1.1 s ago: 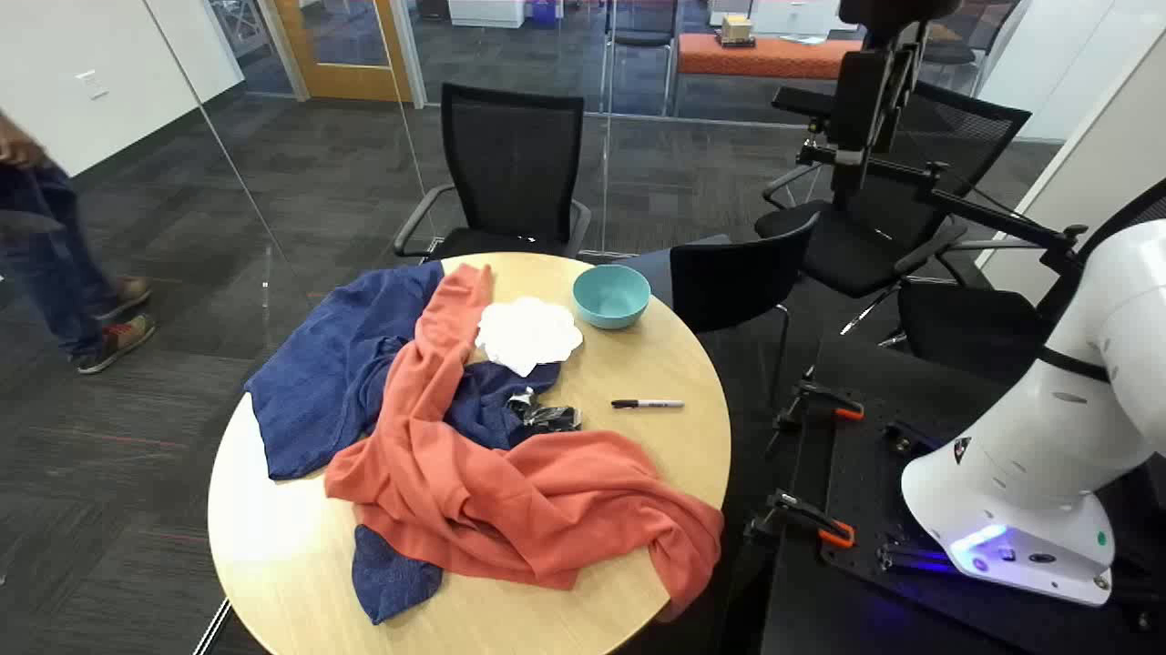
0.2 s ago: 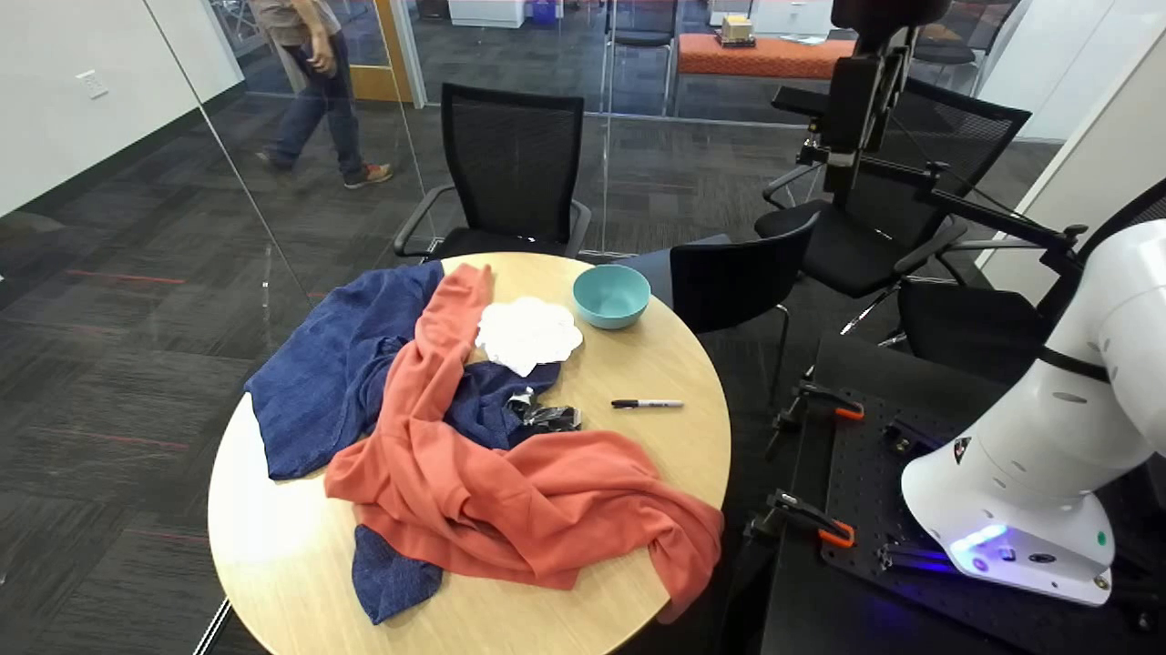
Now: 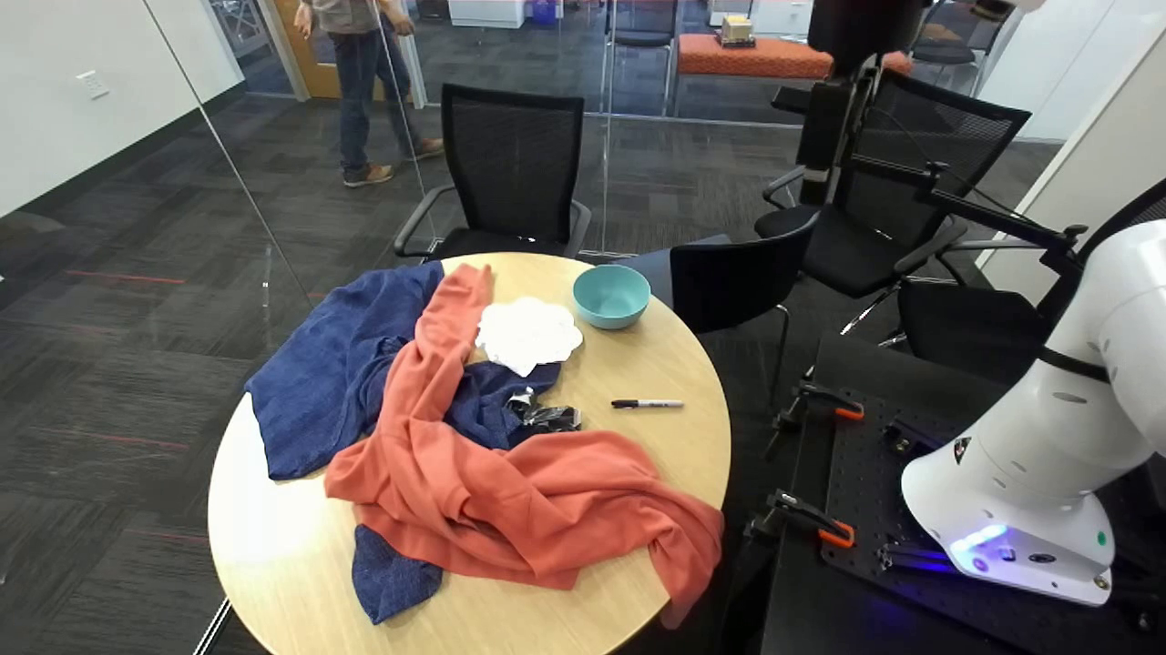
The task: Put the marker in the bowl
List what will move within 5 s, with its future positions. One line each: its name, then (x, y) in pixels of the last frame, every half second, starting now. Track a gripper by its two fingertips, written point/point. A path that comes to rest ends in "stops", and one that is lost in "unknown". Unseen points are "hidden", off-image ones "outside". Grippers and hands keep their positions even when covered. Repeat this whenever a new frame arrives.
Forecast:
gripper: (831, 162)/(808, 201) (764, 225)/(752, 268) (729, 265)/(722, 307) (727, 268)/(720, 311) (701, 280)/(691, 320) (681, 322)/(673, 359) (658, 353)/(651, 390) (649, 369)/(642, 407) (646, 376)/(638, 412) (642, 385)/(636, 410) (639, 395)/(638, 401)

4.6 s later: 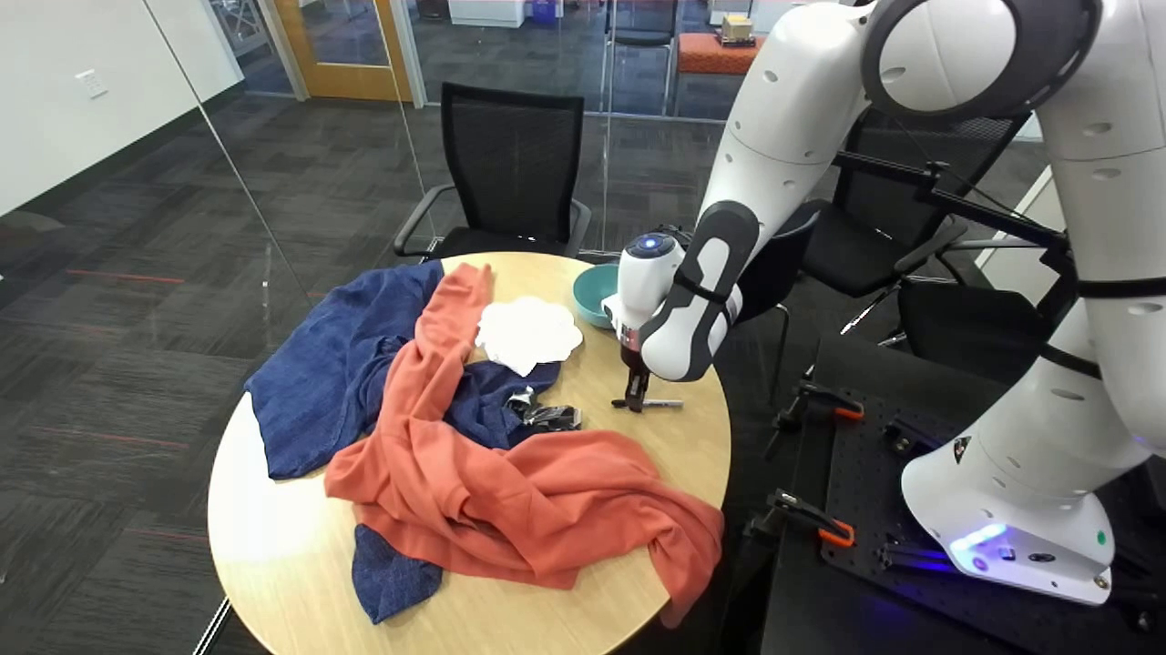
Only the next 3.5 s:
black and white marker: (647, 402) (634, 381) (621, 360) (611, 289) (599, 253) (593, 267) (601, 283) (613, 301)
gripper: (642, 388)/(637, 408) (638, 395)/(636, 401) (615, 354)/(611, 359) (606, 278)/(601, 281) (597, 242)/(591, 244) (593, 258)/(587, 260) (600, 277)/(595, 279) (614, 277)/(591, 284)

